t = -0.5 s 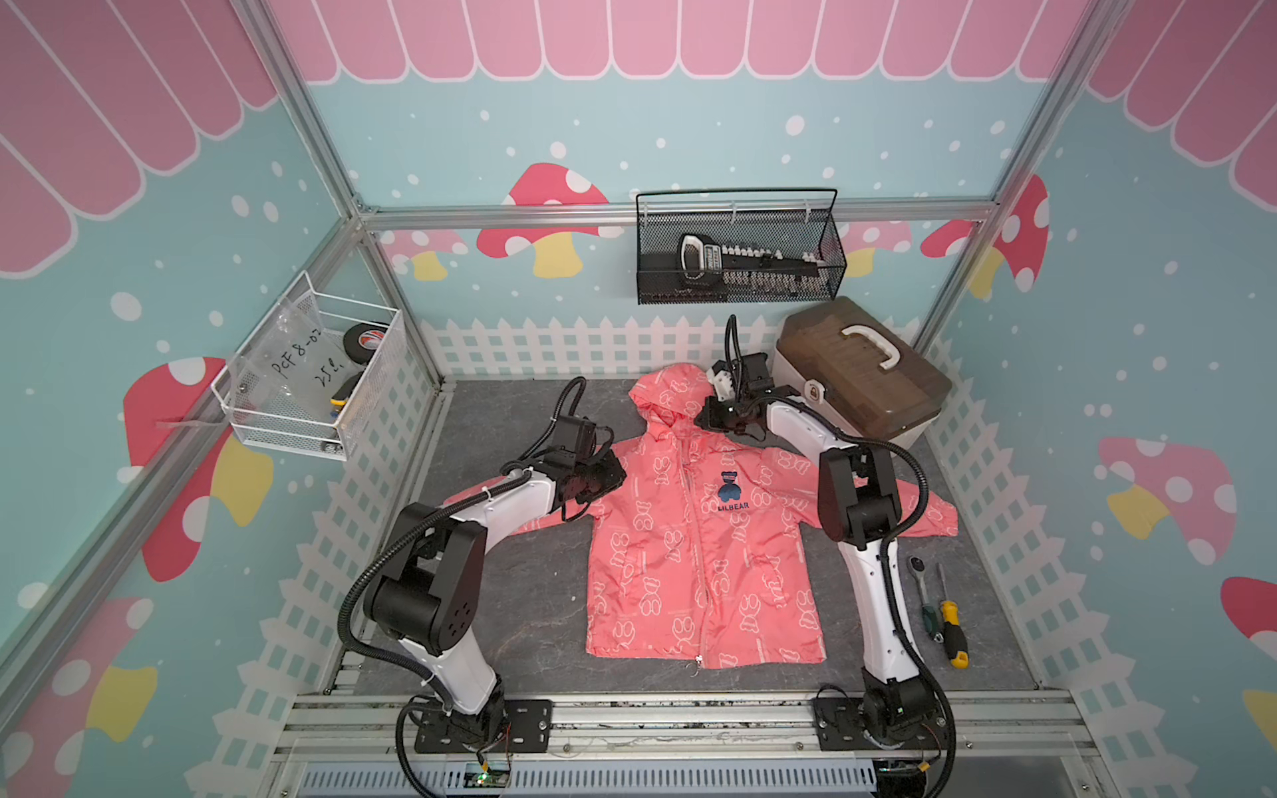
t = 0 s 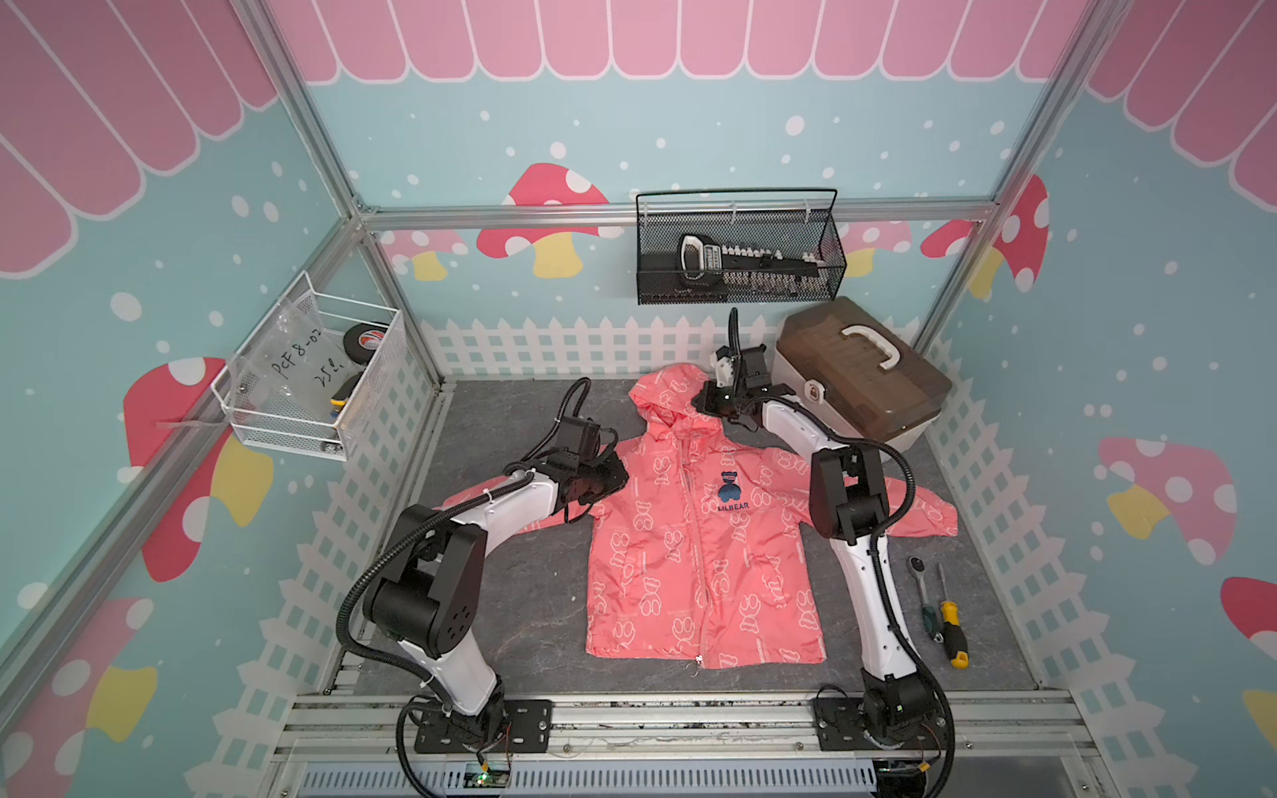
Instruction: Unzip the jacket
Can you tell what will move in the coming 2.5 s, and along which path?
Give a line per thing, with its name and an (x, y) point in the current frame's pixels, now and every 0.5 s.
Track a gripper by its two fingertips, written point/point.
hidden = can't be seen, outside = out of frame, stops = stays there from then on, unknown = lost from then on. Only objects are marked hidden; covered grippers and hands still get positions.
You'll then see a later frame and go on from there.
robot's left gripper: (621, 479)/(628, 475) (585, 451)/(599, 445) (482, 471)/(533, 458) (451, 507)/(504, 484) (484, 501)/(535, 492) (473, 475)/(522, 463)
robot's right gripper: (693, 401)/(694, 401) (717, 417)/(718, 417) (794, 472)/(843, 463) (825, 492)/(874, 491) (819, 484)/(869, 482) (818, 484)/(869, 482)

